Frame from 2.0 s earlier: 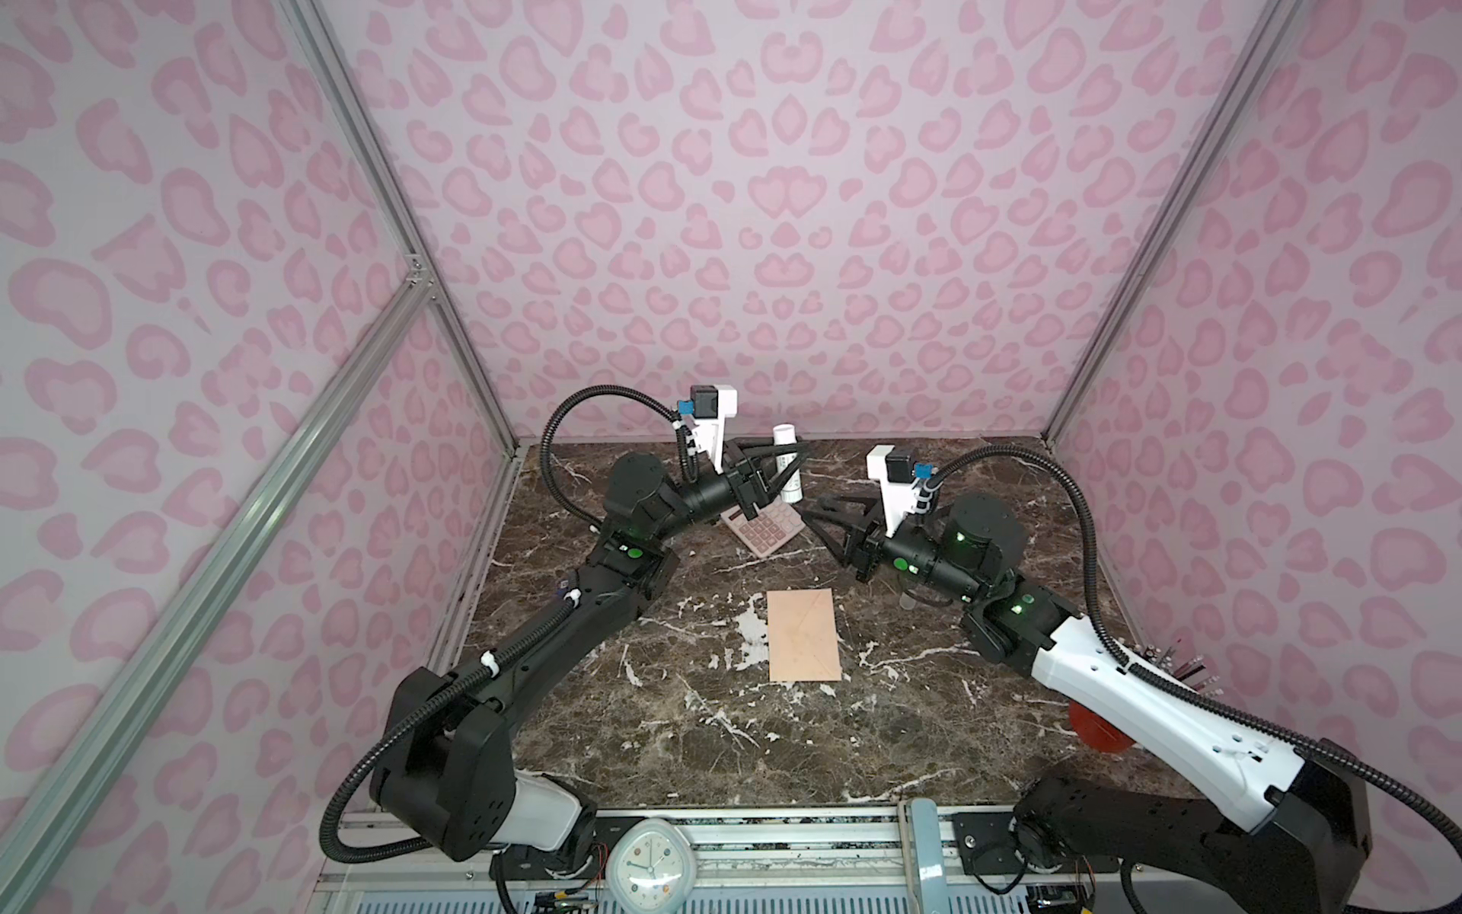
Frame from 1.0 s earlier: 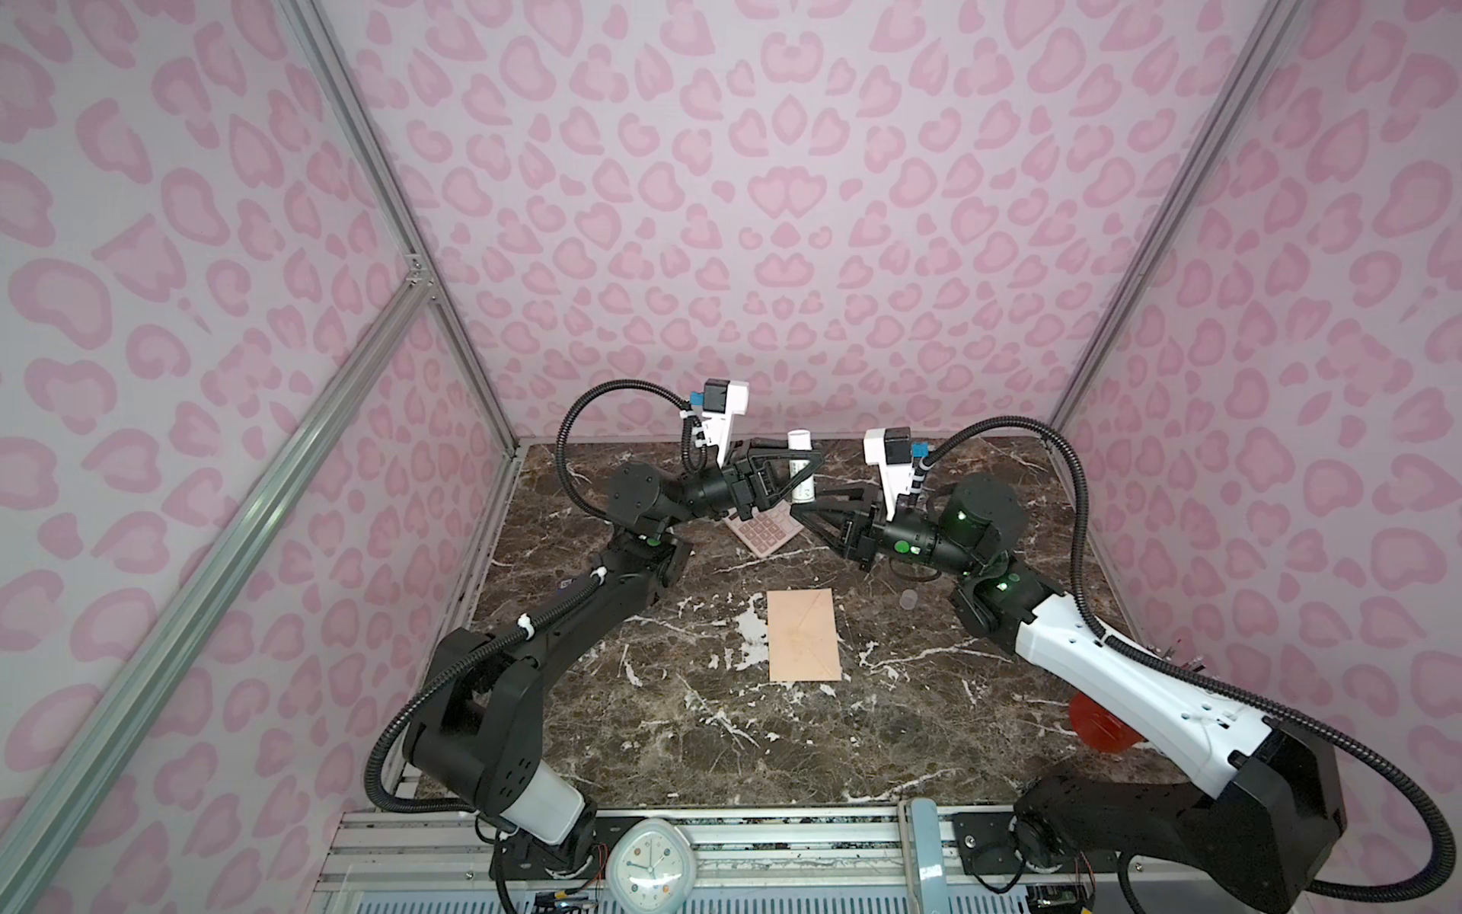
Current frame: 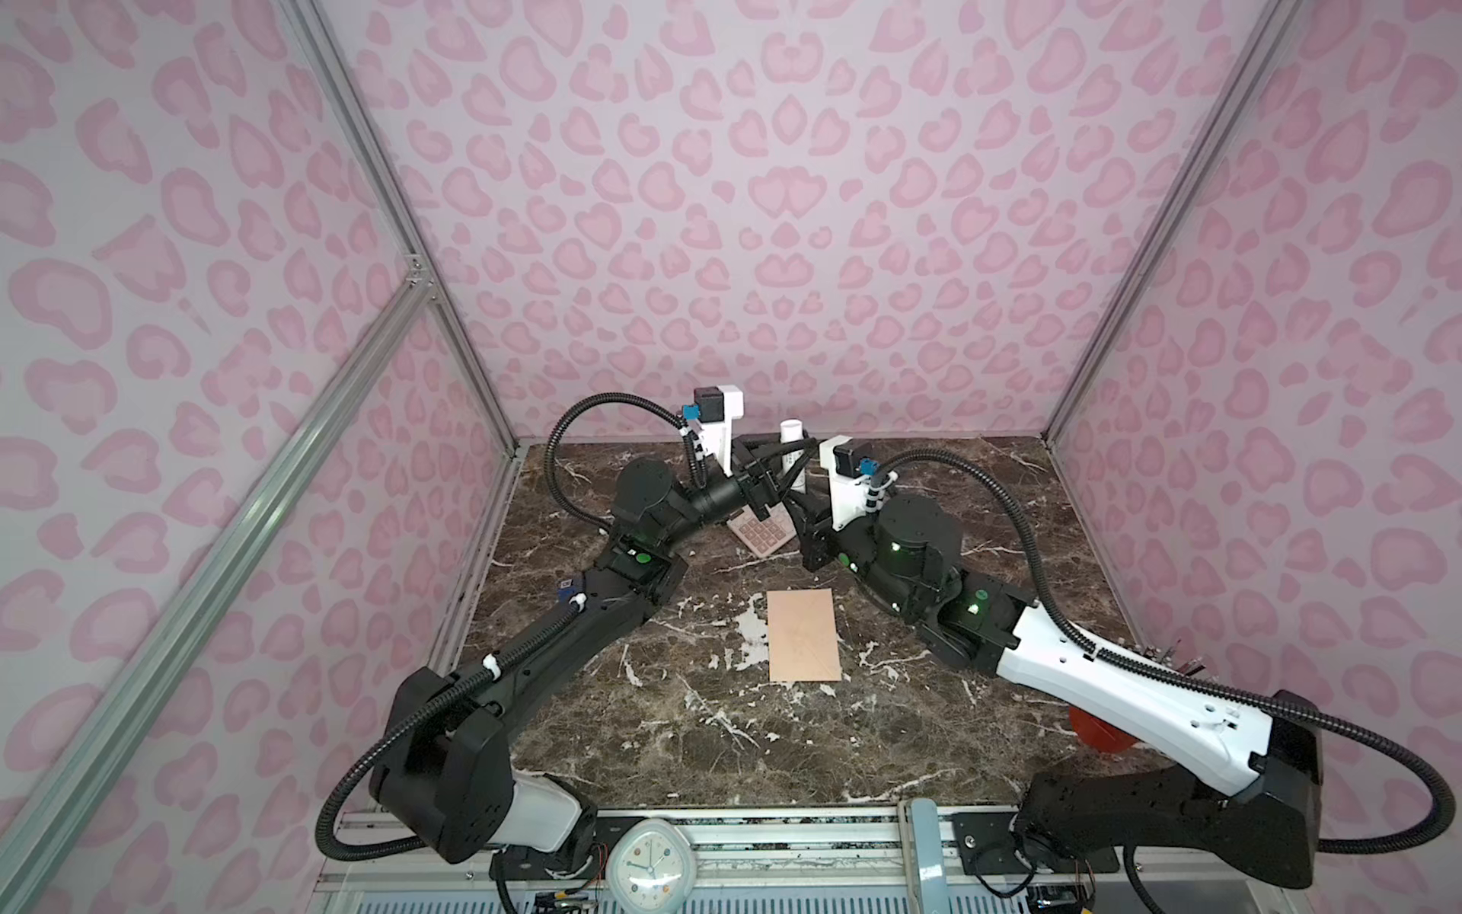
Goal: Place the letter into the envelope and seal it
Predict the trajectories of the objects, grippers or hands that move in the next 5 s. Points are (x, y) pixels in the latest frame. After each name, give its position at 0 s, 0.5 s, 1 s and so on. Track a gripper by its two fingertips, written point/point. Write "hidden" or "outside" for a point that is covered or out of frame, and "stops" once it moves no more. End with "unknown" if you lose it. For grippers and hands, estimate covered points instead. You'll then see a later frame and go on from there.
robot's left gripper: (804, 440)/(811, 447) (797, 437)/(805, 443) (779, 429)/(787, 433) (800, 439)/(800, 445) (804, 446)/(803, 452) (808, 449)/(807, 455) (807, 444)/(808, 451) (803, 437)/(808, 445) (802, 436)/(808, 443) (786, 429)/(792, 434) (780, 457)/(785, 463)
robot's right gripper: (779, 491)/(791, 485) (774, 501)/(800, 490) (818, 517)/(843, 495) (796, 516)/(806, 498) (792, 496)/(799, 482) (783, 498)/(787, 489) (780, 492)/(784, 486) (768, 490)/(779, 485) (777, 494)/(794, 487) (832, 488)/(850, 478) (878, 483)/(900, 483)

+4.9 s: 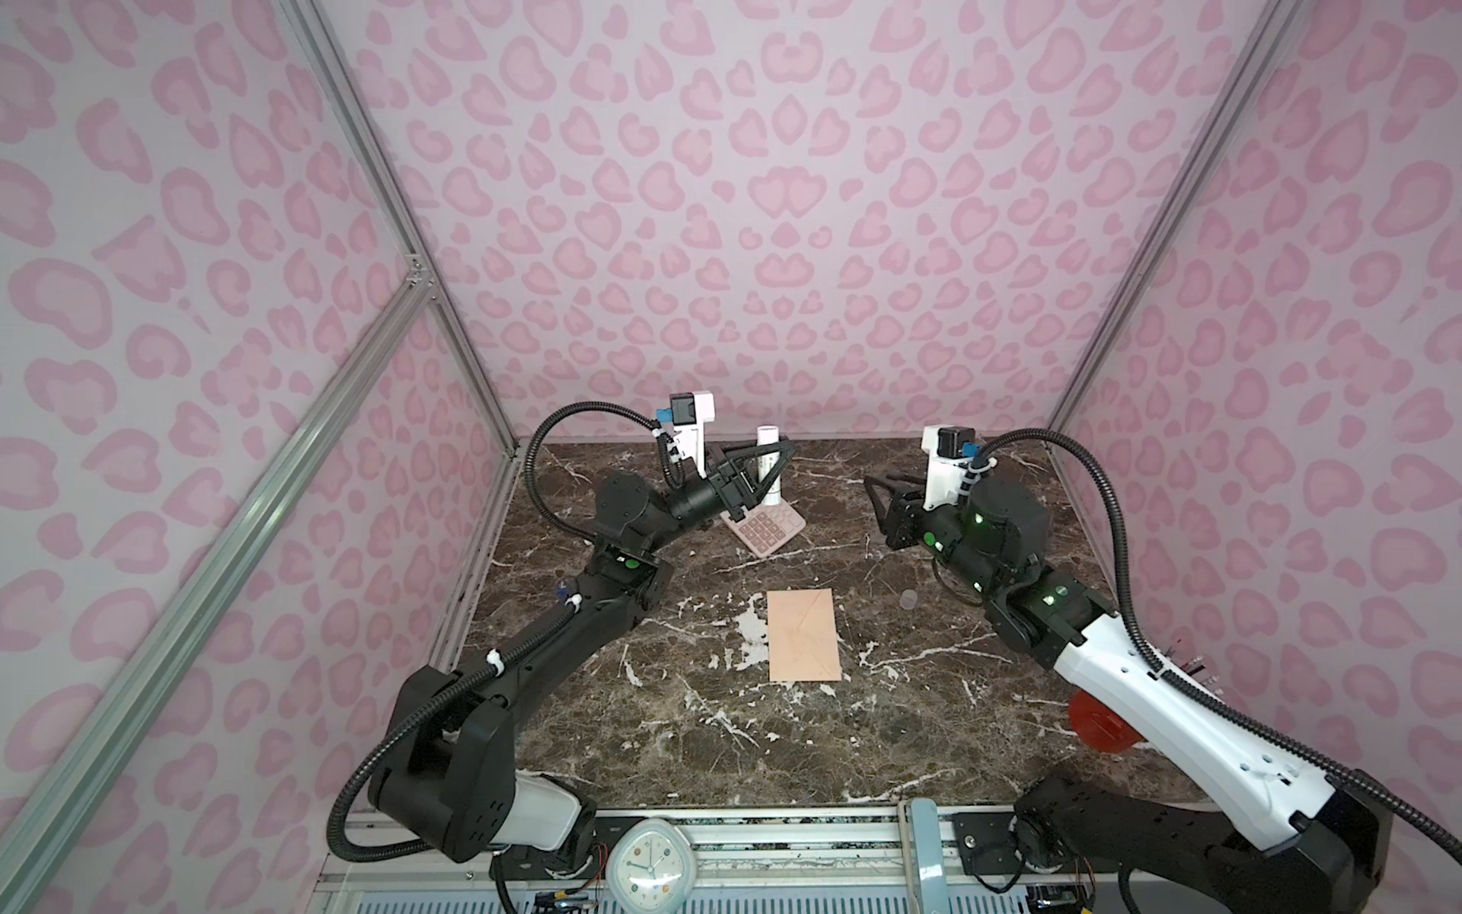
white glue stick: (770, 466) (765, 514) (763, 523) stops
clear glue stick cap: (907, 599) (907, 599) (907, 599) (907, 599) (907, 599) (907, 599) (907, 599) (907, 599) (907, 599) (909, 567) (905, 512)
robot's left gripper: (784, 446)/(789, 451) (782, 498)/(789, 507) (780, 508)/(788, 518) stops
robot's right gripper: (866, 478)/(887, 475) (890, 524)/(914, 525) (886, 542)/(909, 543) (887, 544)/(908, 547) (901, 569)/(926, 569) (902, 575)/(928, 576) (899, 580)/(925, 582) (901, 597)/(923, 599) (906, 597)/(921, 599) (907, 561)/(921, 563) (905, 510)/(919, 512)

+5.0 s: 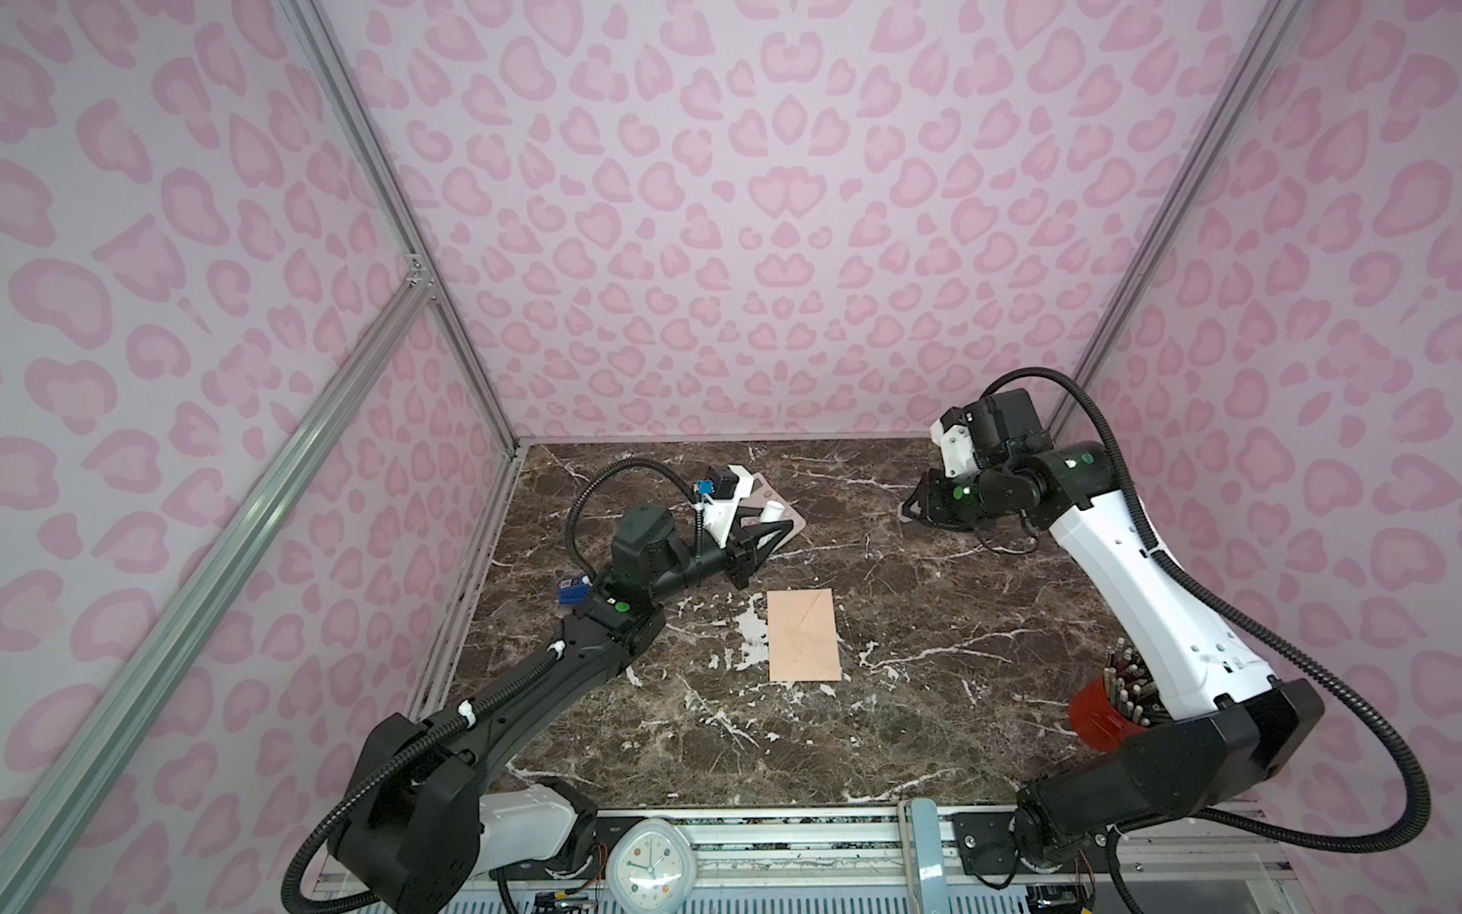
clear glue stick cap: (905, 512) (866, 489) (816, 505) (800, 523) stops
robot's right gripper: (905, 510)/(919, 512) (874, 488)/(884, 490) (818, 505)/(826, 507) (805, 523)/(814, 525) (801, 520)/(810, 522) (800, 516)/(808, 519) stops

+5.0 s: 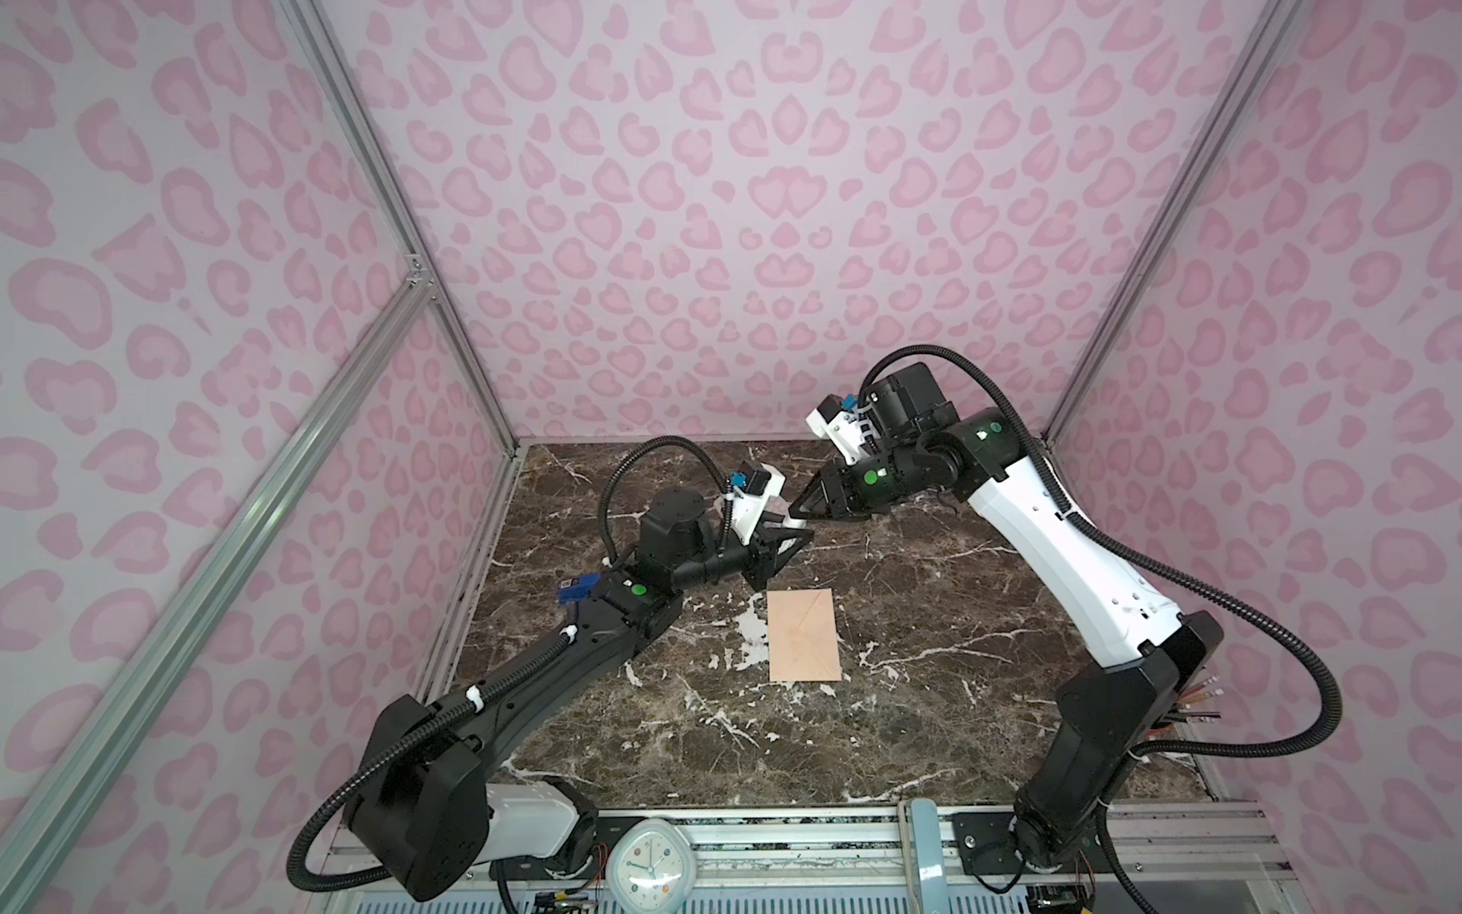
white glue stick: (783, 535) (783, 532) (790, 521) (787, 500) (783, 479) (782, 469) (783, 473) (785, 472) (789, 473) (786, 489) (778, 513)
clear glue stick cap: (793, 514) (793, 512) (800, 498) (792, 475) (784, 452) (782, 442) (783, 446) (784, 444) (787, 444) (788, 464) (788, 494)
robot's left gripper: (803, 522)/(812, 531) (804, 520)/(813, 530) (810, 509)/(818, 520) (795, 487)/(804, 497) (795, 458)/(802, 467) (796, 454)/(803, 463) (801, 459)/(807, 467) (801, 458)/(808, 469) (802, 464)/(808, 473) (797, 475)/(804, 485) (786, 511)/(796, 523)
robot's right gripper: (790, 515)/(799, 515) (790, 511)/(799, 512) (790, 497)/(813, 496) (837, 513)/(857, 500) (809, 543)/(825, 525) (788, 518)/(803, 502) (778, 510)/(789, 497) (779, 506)/(785, 498) (782, 505)/(789, 497) (804, 520)/(819, 501) (815, 469)/(829, 459)

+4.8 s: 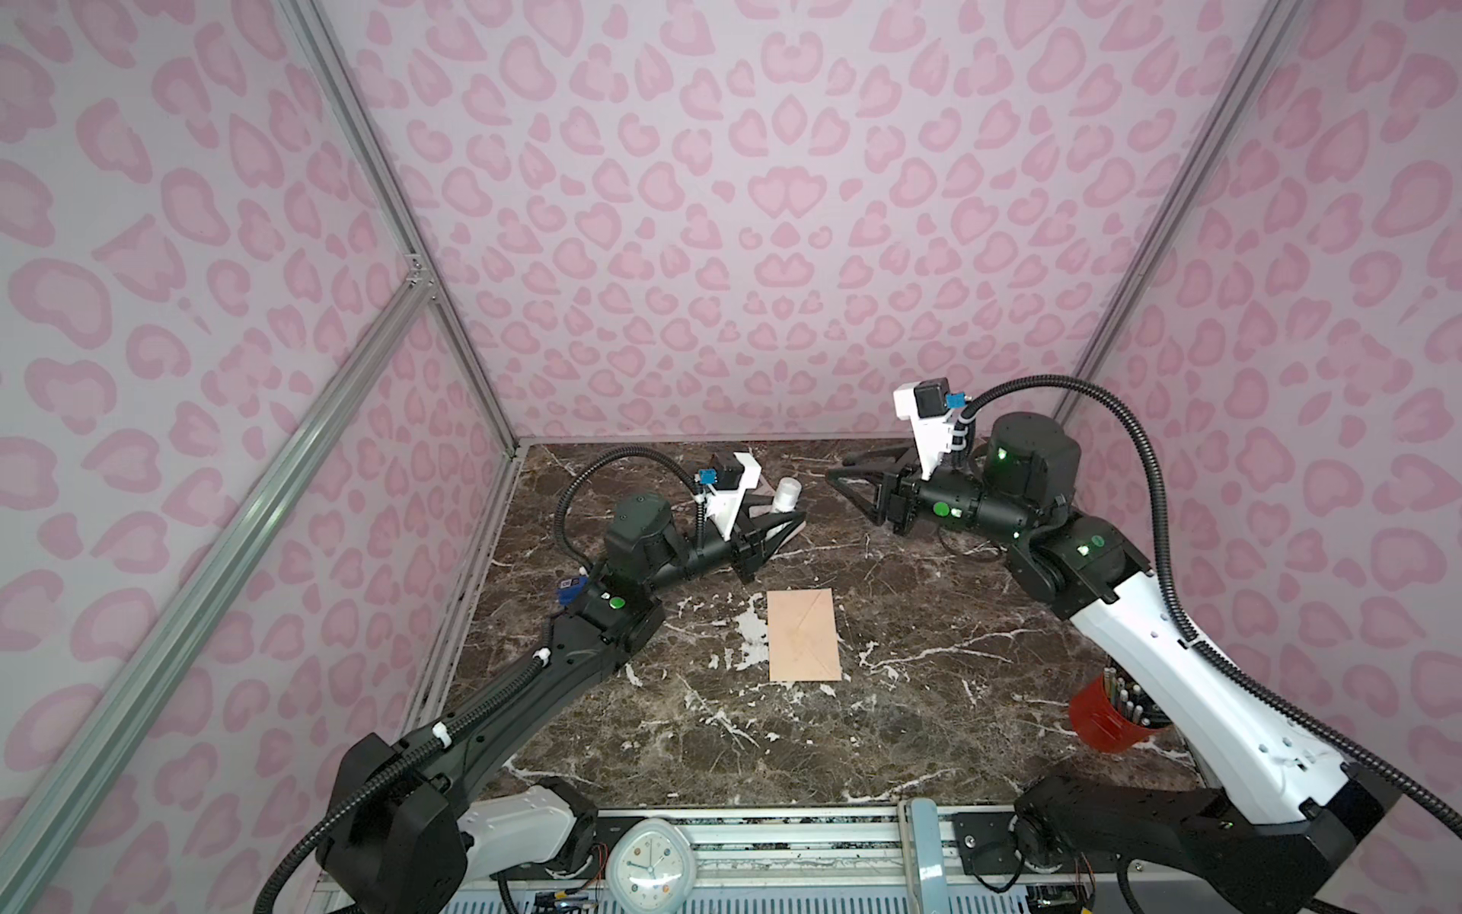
white glue stick: (779, 510) (777, 519) (775, 529) (774, 534) (771, 535) (747, 558) (719, 620) (717, 637) stops
clear glue stick cap: (788, 489) (788, 501) (788, 514) (788, 519) (784, 519) (754, 542) (720, 599) hidden hidden (713, 617) (713, 617)
robot's left gripper: (790, 502)/(799, 513) (788, 513)/(797, 525) (789, 515)/(798, 527) (789, 523)/(798, 534) (787, 517)/(797, 529) (754, 543)/(766, 550) (719, 604)/(732, 603) (711, 628)/(726, 625) (705, 626)/(724, 624) (700, 590)/(742, 585) (614, 556)/(667, 544)
robot's right gripper: (827, 473)/(842, 460) (799, 487)/(807, 484) (793, 499)/(799, 498) (788, 510)/(792, 508) (811, 492)/(826, 486) (849, 511)/(865, 507) (850, 526)/(866, 523) (851, 530)/(867, 526) (851, 528)/(867, 524) (854, 526)/(872, 521) (922, 545)/(958, 540)

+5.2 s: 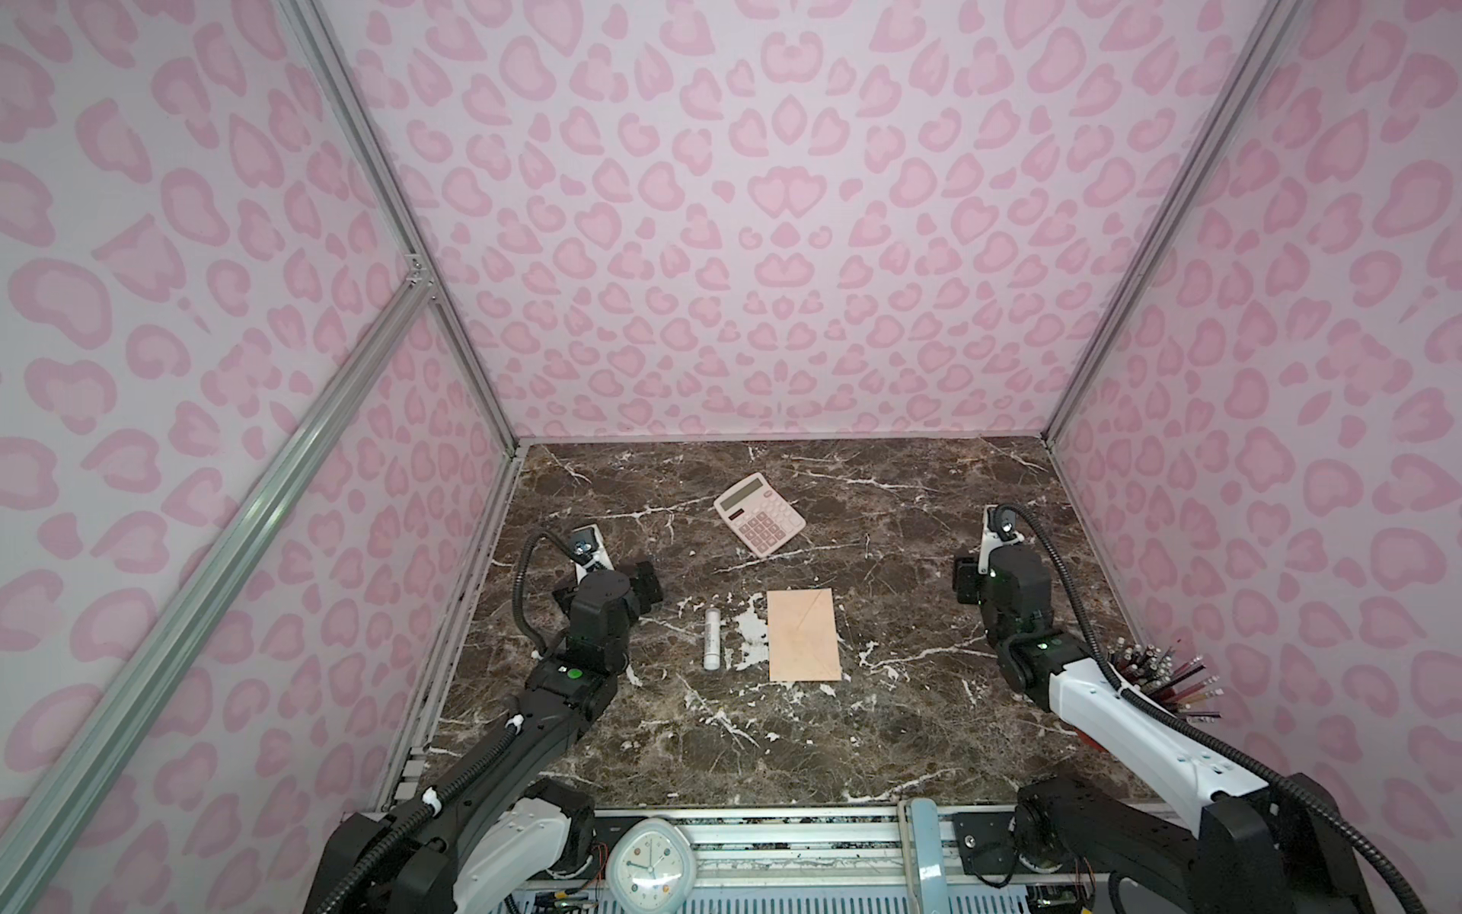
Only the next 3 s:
robot's left gripper: (579, 569)/(635, 552) (514, 593)/(569, 565) (534, 582)/(588, 564) (537, 571)/(592, 555) (539, 570)/(593, 555) (551, 563)/(605, 554) (558, 558)/(612, 552)
robot's right gripper: (964, 548)/(1007, 548) (981, 568)/(1042, 578) (970, 561)/(1028, 570) (970, 554)/(1027, 562) stops

